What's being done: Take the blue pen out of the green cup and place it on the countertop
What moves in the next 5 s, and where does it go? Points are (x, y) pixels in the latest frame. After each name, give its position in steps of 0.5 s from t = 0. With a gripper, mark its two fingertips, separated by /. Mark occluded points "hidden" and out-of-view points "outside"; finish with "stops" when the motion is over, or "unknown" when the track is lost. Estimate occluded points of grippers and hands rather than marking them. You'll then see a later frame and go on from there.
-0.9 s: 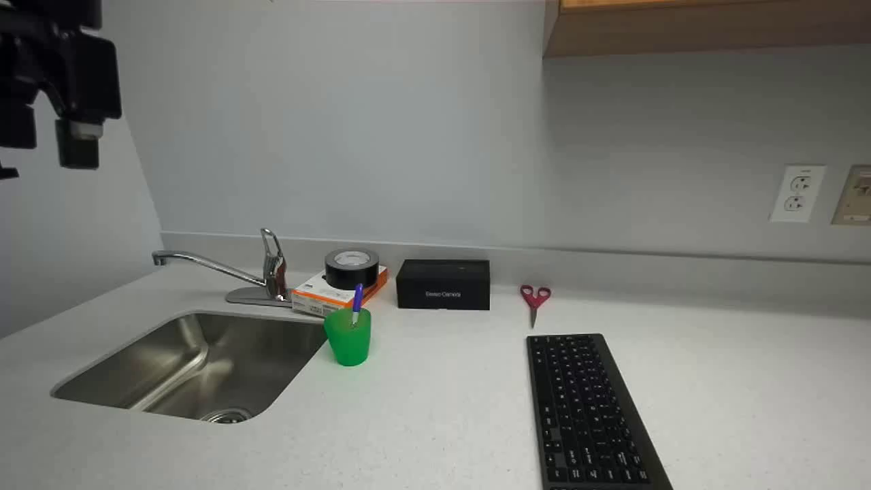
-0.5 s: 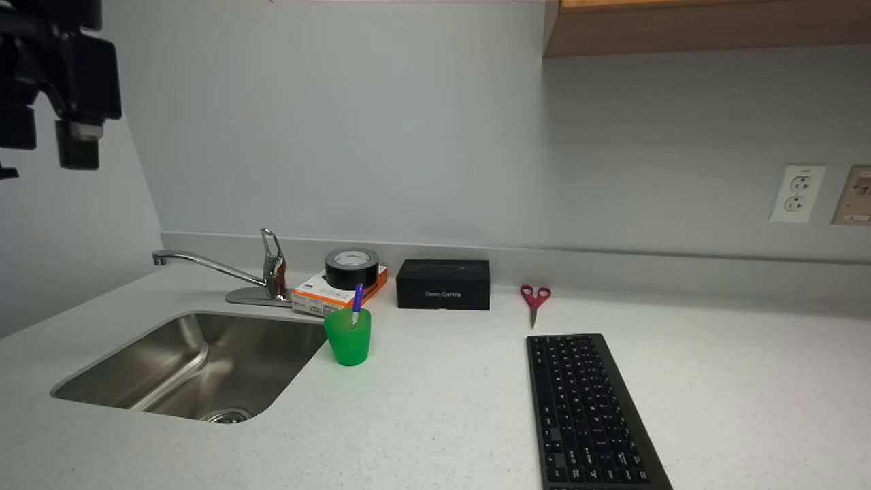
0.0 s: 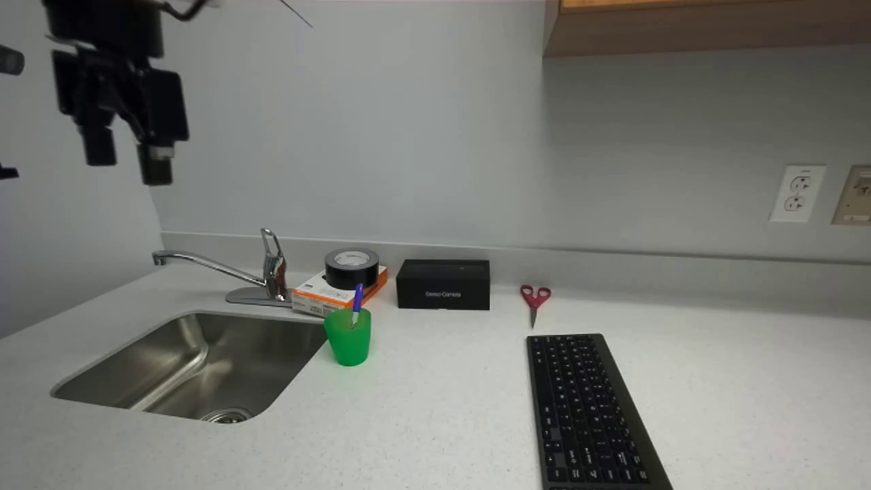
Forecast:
blue pen: (354, 320) (354, 320) (354, 320) (354, 320) (354, 320) (356, 321) (356, 317) (354, 309) (380, 325) (406, 340) (424, 351)
gripper: (157, 180)/(106, 164) (307, 249)/(267, 233) (326, 265)/(290, 249) (344, 279)/(310, 264) (367, 309)/(336, 293) (373, 312)/(350, 299) (368, 302)/(361, 298) (369, 272)/(364, 269) (410, 257)/(406, 254) (439, 327)/(435, 324) (452, 321)/(442, 315)

